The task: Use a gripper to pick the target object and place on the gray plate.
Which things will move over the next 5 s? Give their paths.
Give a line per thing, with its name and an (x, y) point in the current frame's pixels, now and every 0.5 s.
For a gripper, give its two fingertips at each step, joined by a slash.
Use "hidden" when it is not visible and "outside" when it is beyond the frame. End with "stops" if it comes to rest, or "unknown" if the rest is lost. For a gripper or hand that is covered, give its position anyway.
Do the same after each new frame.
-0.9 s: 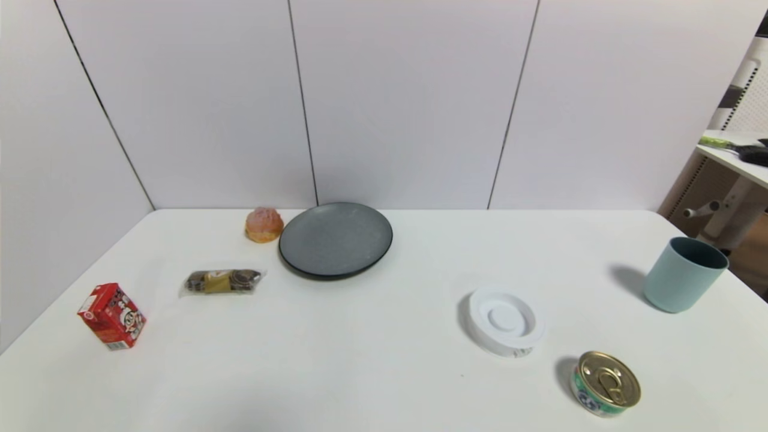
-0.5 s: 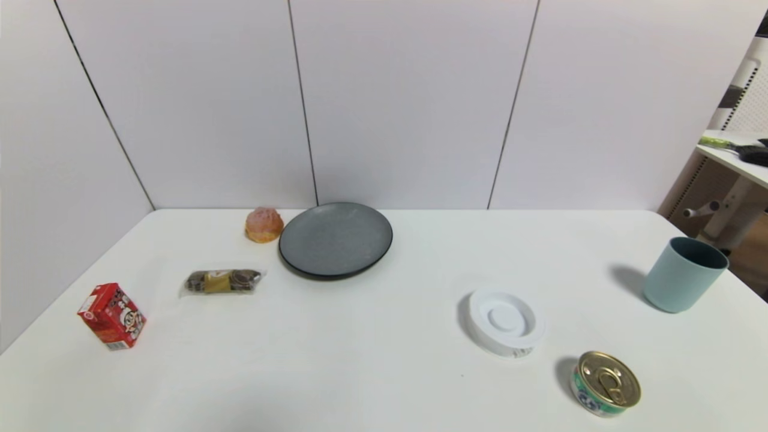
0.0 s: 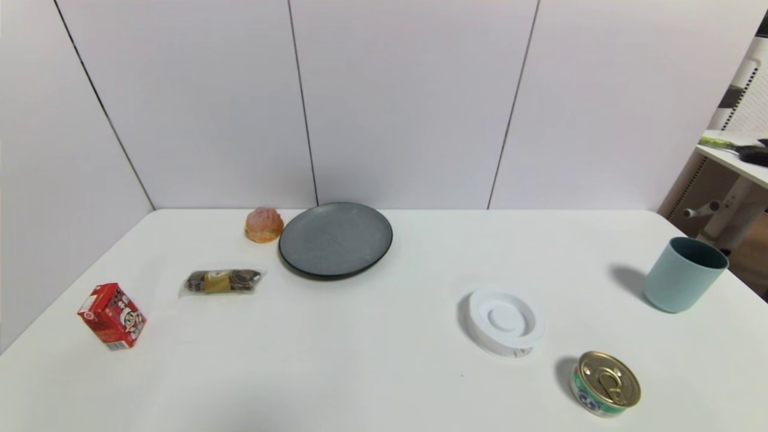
pink-topped cream puff: (264, 224) (264, 224) (264, 224) (264, 224) (264, 224) (264, 224) (264, 224) (262, 224) (260, 224) (257, 206) (283, 178)
robot's left gripper: outside outside outside (116, 84)/(187, 93) (205, 147)/(254, 153) (228, 188)/(271, 193) (237, 205)/(278, 210) (246, 209)/(279, 212) (256, 214)/(272, 216) (256, 195)/(268, 197) (276, 150)/(288, 153)

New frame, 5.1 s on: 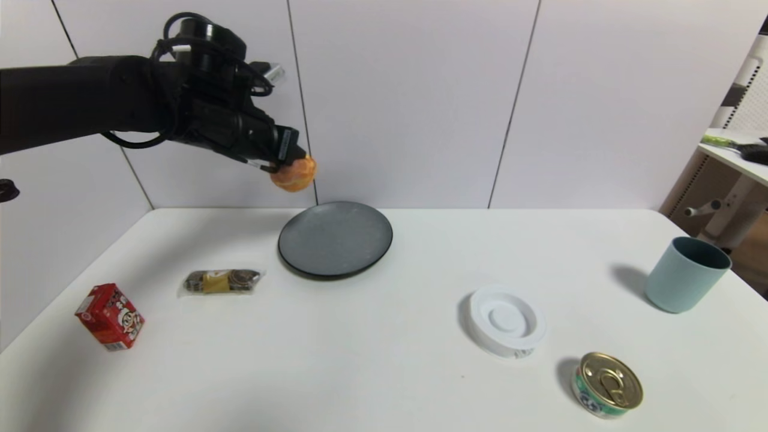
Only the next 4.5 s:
pink-topped cream puff: (293, 170) (326, 204) (334, 217) (336, 225) (337, 233) stops
robot's left gripper: (291, 149)/(303, 152) (329, 182)/(341, 186) (336, 211)/(348, 214) (325, 196)/(355, 205) (269, 114)/(318, 125) outside/(79, 69) outside outside outside outside

